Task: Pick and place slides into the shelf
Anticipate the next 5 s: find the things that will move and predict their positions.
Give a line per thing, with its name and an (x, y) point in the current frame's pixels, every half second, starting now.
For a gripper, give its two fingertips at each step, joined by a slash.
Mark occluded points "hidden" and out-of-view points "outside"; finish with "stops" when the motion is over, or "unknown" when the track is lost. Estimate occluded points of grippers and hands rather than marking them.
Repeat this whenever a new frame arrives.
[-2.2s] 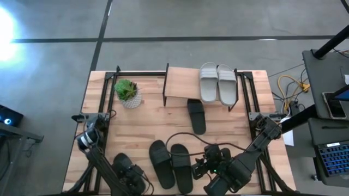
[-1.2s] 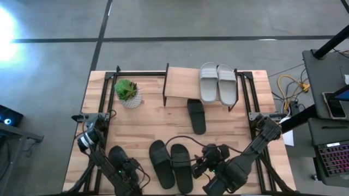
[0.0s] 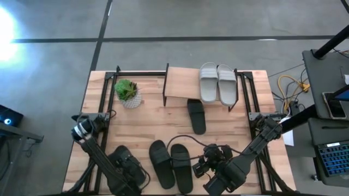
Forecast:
black slide sandal: (131, 166) (131, 166) (130, 165) (135, 166) (154, 153) (172, 133) (177, 119) (176, 107) stops
robot's left gripper: (120, 163)/(125, 169) (121, 161)/(126, 167) (120, 157)/(123, 161) (127, 157)/(127, 157) (155, 147)/(155, 147) (175, 119)/(175, 119) (177, 109)/(177, 109) (174, 95)/(174, 95) (175, 97)/(176, 99) (176, 100)/(177, 107) (177, 130)/(176, 137)
robot's right gripper: (199, 155)/(206, 152) (201, 158)/(208, 155) (199, 155)/(206, 151) (198, 154)/(205, 150) (203, 142)/(209, 139) (214, 130)/(220, 128) (211, 118)/(217, 117) stops

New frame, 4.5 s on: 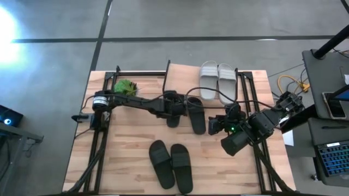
black slide sandal: (175, 109) (175, 109) (175, 108) (176, 105) (176, 97) (176, 93) stops
black slide sandal: (197, 115) (197, 115) (197, 115) (197, 115) (197, 115) (197, 115) (197, 115) (197, 115) (194, 102) (190, 93) (190, 91)
robot's left gripper: (176, 100)/(177, 107) (177, 130)/(176, 137) (176, 135)/(176, 135) (173, 131)/(173, 131) (175, 110)/(175, 110) (188, 129)/(188, 129) (199, 139)/(199, 139) (202, 137)/(202, 137) (200, 120)/(200, 120) (194, 113)/(194, 113) (193, 123)/(193, 123)
robot's right gripper: (209, 117)/(216, 116) (210, 118)/(216, 116) (209, 118)/(216, 116) (209, 117)/(216, 115) (209, 117)/(216, 115) (210, 117)/(216, 115) (216, 113)/(221, 110) (225, 120)/(228, 115) (225, 120)/(229, 115) (226, 124)/(229, 119) (228, 122)/(231, 117)

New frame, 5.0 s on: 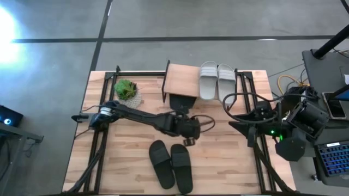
robot's left gripper: (193, 123)/(193, 123) (181, 138)/(181, 138) (160, 146)/(160, 146) (154, 142)/(154, 142) (161, 129)/(161, 129) (166, 109)/(166, 109) (155, 85)/(155, 85) (154, 82)/(154, 82) (161, 87)/(161, 87) (163, 88)/(163, 88) (163, 89)/(163, 89)
robot's right gripper: (228, 122)/(231, 117) (222, 145)/(226, 140) (213, 171)/(217, 168) (220, 145)/(223, 142) (224, 107)/(229, 106) (247, 69)/(253, 71) (244, 68)/(245, 69) (251, 68)/(251, 68) (250, 72)/(250, 72) (246, 72)/(246, 72) (241, 72)/(241, 72)

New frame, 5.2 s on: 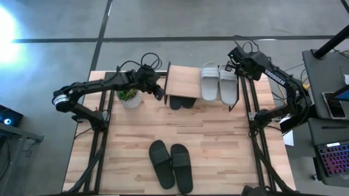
robot's left gripper: (164, 90)/(164, 90) (164, 90)/(164, 90) (166, 93)/(166, 93) (158, 90)/(158, 90) (155, 85)/(155, 85) (156, 102)/(156, 102) (152, 117)/(152, 117) (147, 131)/(147, 131) (142, 143)/(142, 143) (141, 141)/(141, 141) (139, 139)/(139, 139)
robot's right gripper: (240, 73)/(240, 73) (240, 72)/(240, 72) (240, 71)/(240, 71) (240, 65)/(240, 65) (220, 78)/(220, 78) (214, 126)/(214, 126) (207, 165)/(207, 165) (186, 187)/(186, 187) (181, 185)/(181, 185) (200, 131)/(200, 131) (194, 105)/(194, 105)

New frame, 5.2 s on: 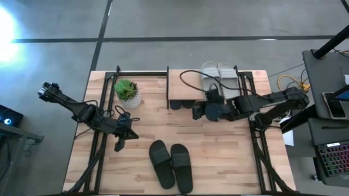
dark green slide sandal: (182, 168) (182, 168) (182, 168) (182, 168) (182, 168) (182, 168) (182, 168) (182, 168) (182, 168) (182, 166) (185, 161)
robot's left gripper: (138, 137)/(138, 137) (141, 129)/(141, 129) (142, 110)/(142, 110) (146, 103)/(146, 103) (149, 103)/(149, 103) (150, 110)/(150, 110) (150, 114)/(150, 114) (142, 116)/(142, 116) stops
robot's right gripper: (194, 103)/(196, 102) (208, 91)/(213, 82) (215, 82)/(220, 73) (209, 81)/(212, 72) (208, 80)/(212, 71) (198, 120)/(204, 113) (193, 159)/(198, 150) (184, 165)/(189, 156) (183, 166)/(186, 158) (180, 158)/(183, 153) (188, 149)/(188, 149)

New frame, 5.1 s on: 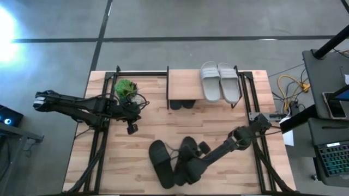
dark green slide sandal: (185, 161) (196, 169) (210, 151) (208, 129) (207, 126) (210, 125) (210, 125) (210, 125) (213, 122) stops
robot's left gripper: (141, 117)/(141, 117) (143, 116)/(143, 116) (142, 116)/(142, 116) (143, 117)/(143, 117) (143, 117)/(143, 117) (144, 119)/(144, 119) (165, 128)/(165, 128) (188, 138)/(188, 138) (205, 133)/(205, 133) (202, 121)/(202, 121) (201, 117)/(201, 117)
robot's right gripper: (192, 150)/(192, 150) (216, 161)/(216, 161) (219, 140)/(219, 140) (213, 111)/(213, 111) (209, 116)/(210, 115) (212, 121)/(217, 115) (210, 132)/(219, 130) (223, 150)/(232, 149) (221, 151)/(229, 151) (224, 154)/(230, 154) (226, 151)/(227, 151)

